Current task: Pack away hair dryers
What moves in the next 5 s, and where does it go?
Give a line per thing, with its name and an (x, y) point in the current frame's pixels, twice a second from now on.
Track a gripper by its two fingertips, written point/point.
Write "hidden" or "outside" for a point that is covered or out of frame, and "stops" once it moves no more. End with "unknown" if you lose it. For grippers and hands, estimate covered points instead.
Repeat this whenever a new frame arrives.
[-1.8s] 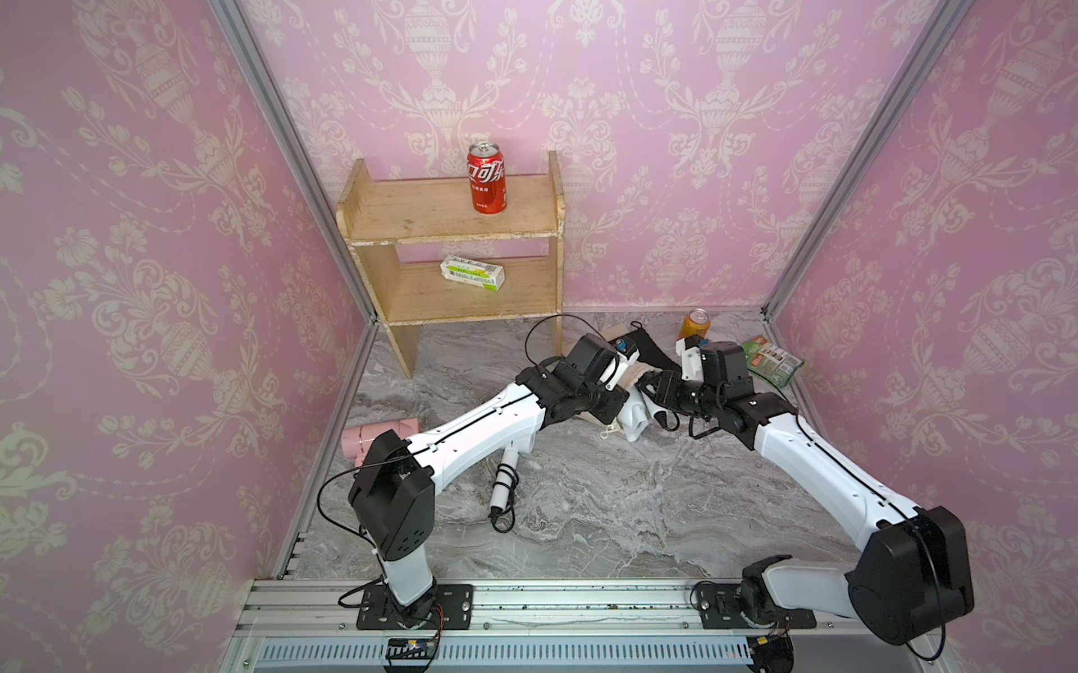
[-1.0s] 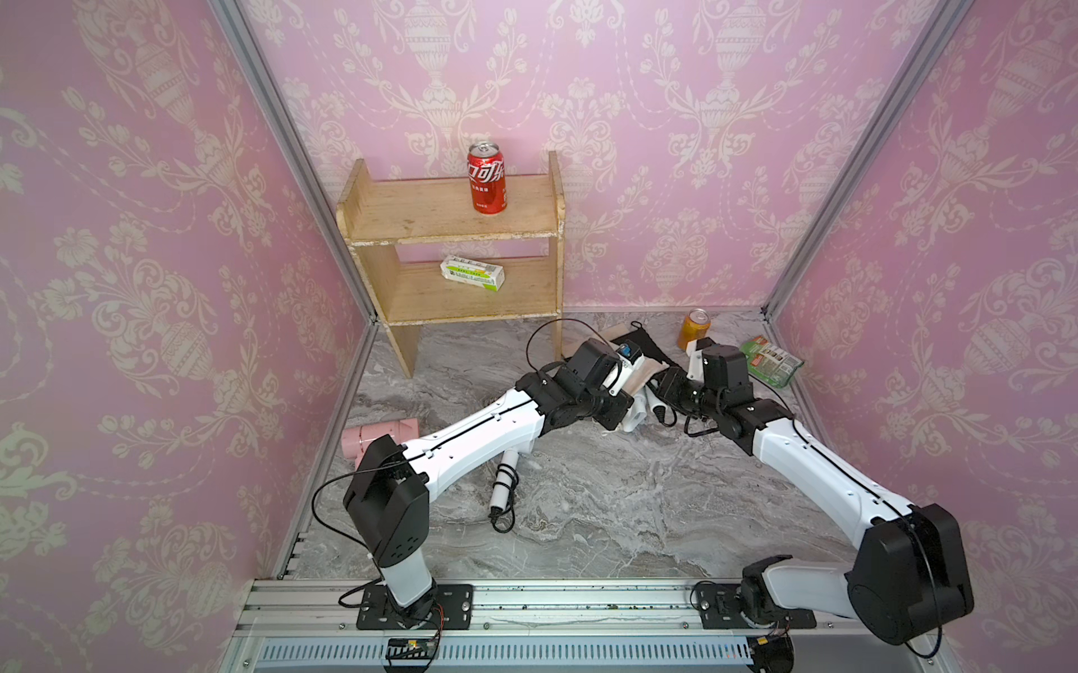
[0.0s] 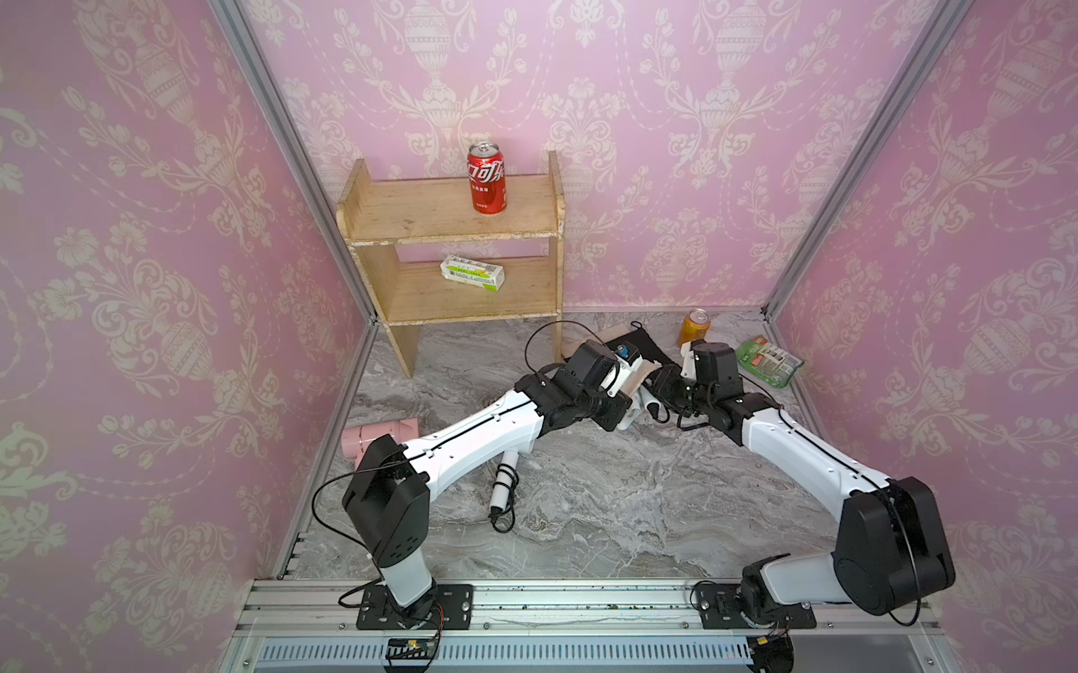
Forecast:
beige drawstring bag: (613, 382) (610, 375) (601, 393) (592, 412) (575, 421) (572, 424) (576, 427) (574, 427) (574, 427) (579, 426) (614, 414)
light grey hair dryer: (637, 402) (635, 398) (631, 401) (626, 406) (615, 415) (611, 418) (610, 419) (610, 419) (610, 419) (611, 417) (619, 403)
robot's left gripper: (624, 402)/(624, 403) (612, 416)/(613, 417) (621, 405)/(621, 406) (622, 396)/(623, 396) (617, 386)/(618, 386) (617, 386)/(617, 386) (618, 386)/(618, 386) (616, 385)/(617, 385) (616, 385)/(617, 385) (616, 385)/(616, 385) (609, 372)/(609, 373)
robot's right gripper: (641, 378)/(651, 386) (640, 372)/(650, 381) (634, 377)/(644, 386) (631, 378)/(641, 387) (623, 391)/(642, 402) (627, 396)/(651, 404) (648, 389)/(670, 398) (658, 412)/(675, 421) (641, 417)/(653, 424) (637, 418)/(637, 418) (648, 384)/(648, 384)

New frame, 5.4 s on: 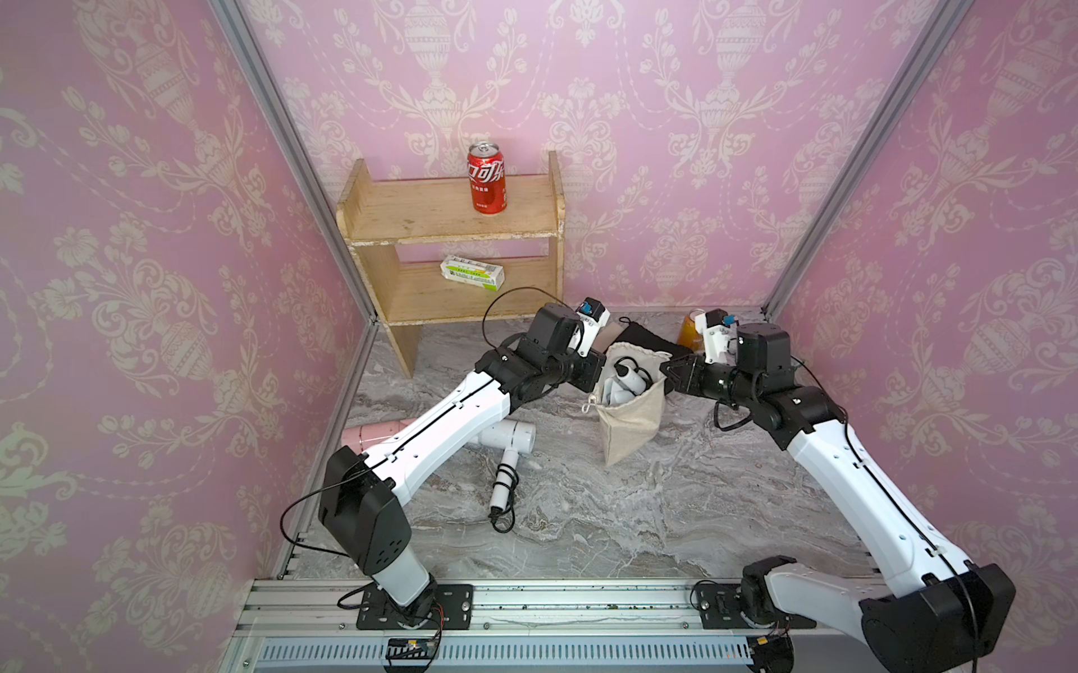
beige drawstring bag: (628, 402) (621, 370) (603, 365) (622, 398) (612, 415) (604, 422) stops
light grey hair dryer: (627, 390) (623, 363) (615, 365) (626, 397) (615, 426) (609, 439) stops
robot's left gripper: (602, 360)/(602, 361) (590, 306)/(590, 306) (611, 326)/(612, 326) (619, 388)/(620, 388) (612, 418)/(613, 418) (576, 416)/(600, 426) (564, 440)/(587, 437) (559, 458)/(578, 447) (555, 468)/(570, 448) (561, 462)/(572, 441) (566, 462)/(574, 446)
robot's right gripper: (661, 366)/(661, 366) (656, 335)/(656, 335) (646, 373)/(646, 373) (656, 415)/(671, 417) (660, 427)/(684, 430) (648, 440)/(674, 444) (645, 433)/(669, 437) (641, 428)/(665, 433) (643, 421)/(666, 427) (646, 415)/(668, 422) (651, 412)/(673, 418)

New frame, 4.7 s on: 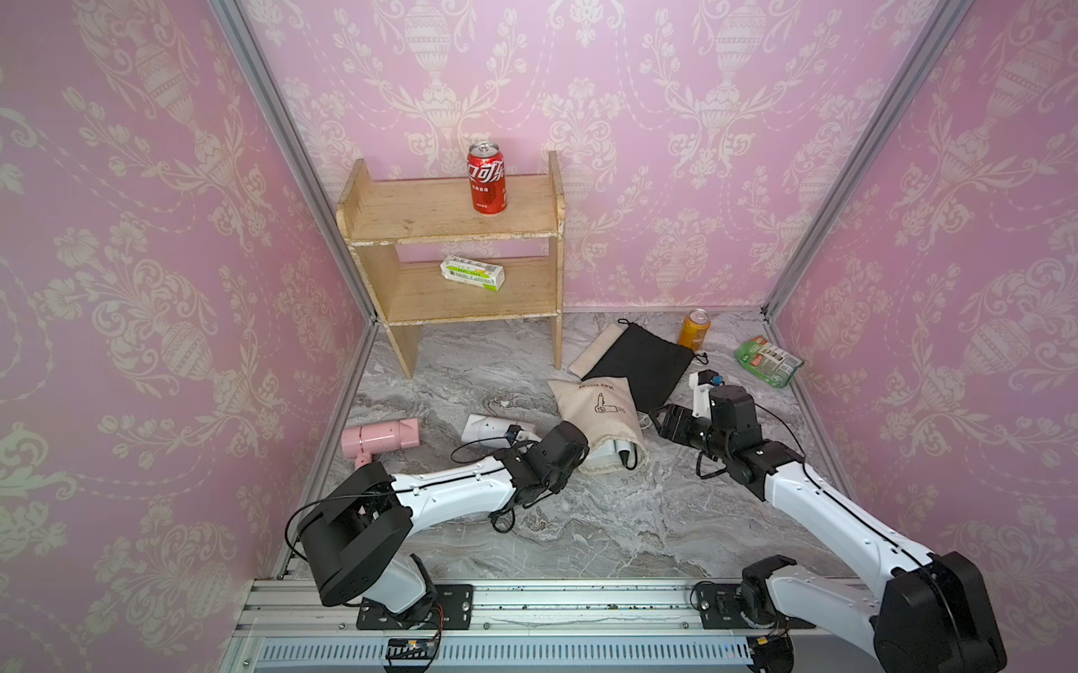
beige drawstring bag: (600, 422) (600, 422) (600, 418) (587, 413) stops
light grey hair dryer: (608, 441) (608, 441) (603, 438) (583, 431) (573, 428) (572, 427) (571, 426) (571, 426) hidden hidden hidden
robot's left gripper: (565, 463)/(576, 442) (571, 455)/(572, 451) (556, 433)/(556, 432) (530, 406)/(530, 406) (528, 391)/(528, 391) (527, 388)/(527, 388) (524, 387)/(525, 387) stops
robot's right gripper: (650, 412)/(671, 419) (652, 413)/(673, 420) (648, 426)/(670, 432) (625, 449)/(644, 448) (592, 477)/(607, 468) (581, 470)/(595, 459) (577, 466)/(585, 459) (584, 467)/(585, 467) (598, 474)/(599, 474) (604, 470)/(606, 469) (586, 477)/(587, 476)

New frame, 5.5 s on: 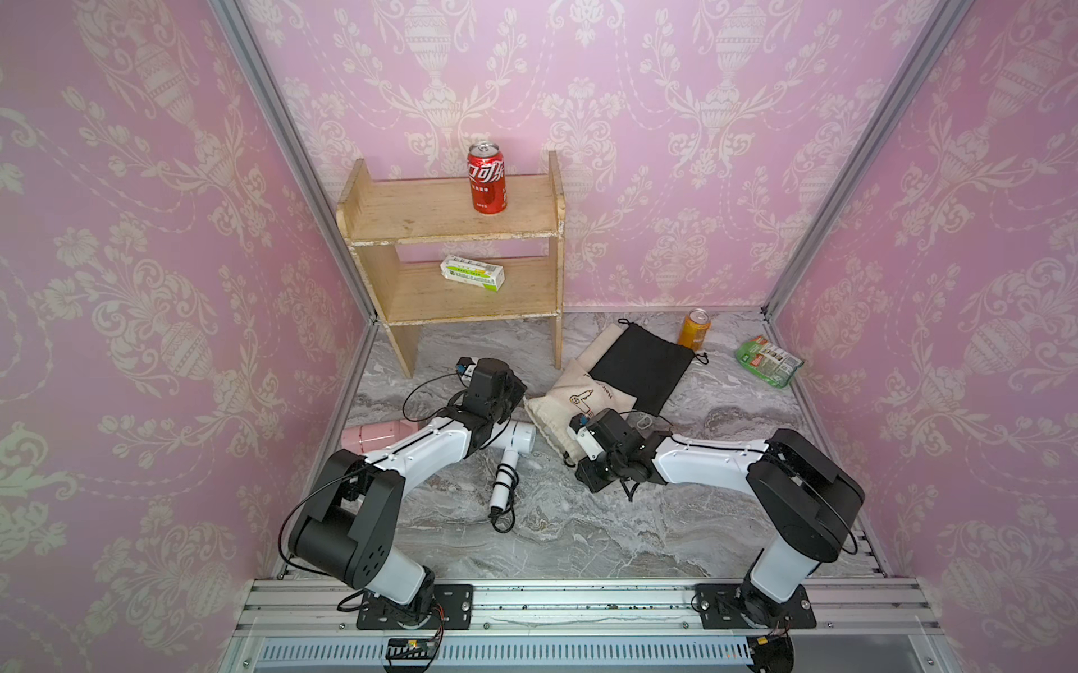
beige drawstring bag: (578, 412) (581, 414) (583, 414) (589, 394) (584, 393) (558, 386) (522, 368) (480, 367) (473, 374) (480, 380) (513, 402)
robot's left gripper: (518, 383)/(519, 383) (519, 383)/(520, 382) (520, 380)/(520, 380) (520, 349)/(520, 349) (507, 328)/(507, 327) (459, 319)/(460, 319) (408, 314)/(408, 314) (360, 330)/(360, 330) (365, 353)/(365, 352) (374, 358)/(379, 352) (377, 358)/(394, 338)
robot's right gripper: (576, 476)/(582, 473) (593, 481)/(594, 480) (608, 475)/(609, 475) (670, 397)/(671, 397) (707, 355)/(709, 355) (702, 337)/(704, 337) (649, 307)/(651, 307) (593, 314)/(595, 314) (564, 334)/(565, 334) (557, 335)/(562, 334) (544, 353)/(570, 349)

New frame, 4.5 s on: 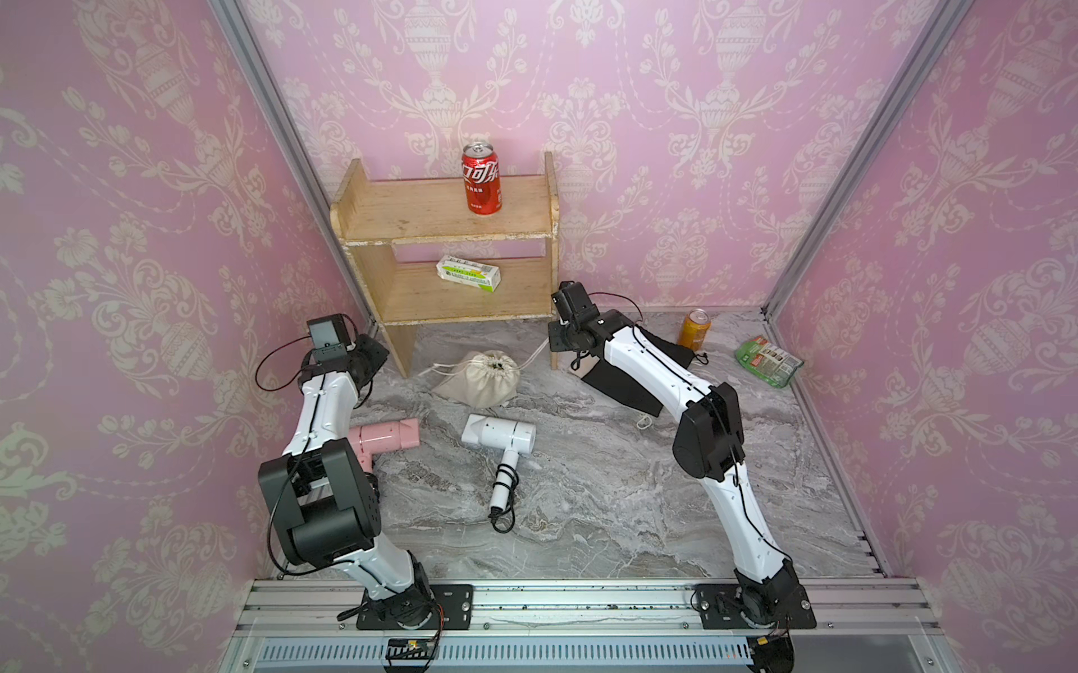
beige drawstring bag: (480, 380) (513, 402) (526, 411) (526, 411) (495, 389) (494, 387) (500, 389) (497, 389) (491, 391) stops
robot's left gripper: (374, 358)/(379, 352) (377, 358)/(394, 338) (413, 365)/(437, 345) (430, 385)/(459, 365) (428, 407)/(457, 388) (449, 423)/(479, 408) (467, 430)/(499, 417) (463, 403)/(504, 391) (433, 372)/(472, 354) (426, 373)/(462, 353) (420, 377)/(456, 357)
robot's right gripper: (557, 335)/(562, 334) (544, 353)/(570, 349) (563, 380)/(591, 373) (564, 441)/(588, 431) (521, 405)/(542, 394) (519, 409)/(545, 397) (533, 440)/(569, 432) (529, 461)/(566, 459) (494, 467)/(531, 466) (494, 477)/(526, 477) (511, 480)/(525, 477)

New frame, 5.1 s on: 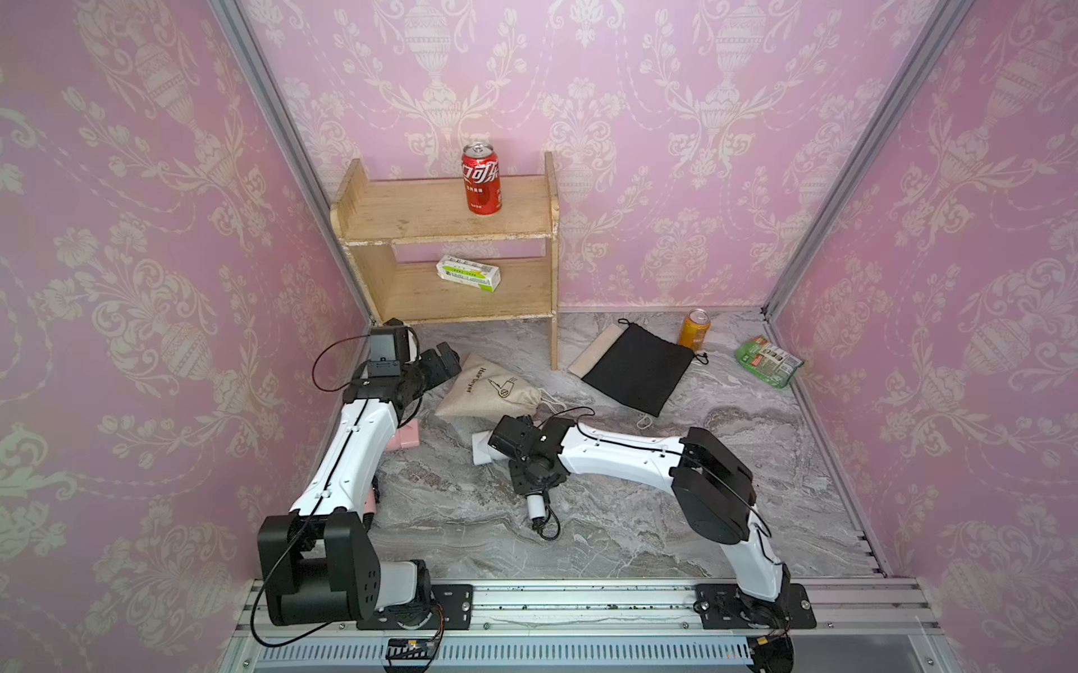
white hair dryer with black cord: (519, 468) (539, 449) (556, 435) (568, 427) (569, 430) (568, 430) (571, 431) (572, 436) (572, 438) stops
robot's left gripper: (423, 376)/(458, 357) (458, 367)/(491, 352) (504, 370)/(532, 364) (526, 389)/(554, 390) (519, 388)/(549, 389) (518, 387)/(549, 389) (535, 381)/(561, 387) (541, 392)/(566, 400) (541, 397)/(566, 405) stops
robot's right gripper: (523, 482)/(538, 479) (552, 464)/(564, 453) (570, 448)/(580, 435) (581, 444)/(591, 431) (582, 448)/(591, 435) (581, 449)/(590, 436) (588, 443)/(596, 428) (588, 444)/(595, 429) (591, 446)/(597, 431) (593, 449)/(599, 433) (593, 458)/(600, 443)

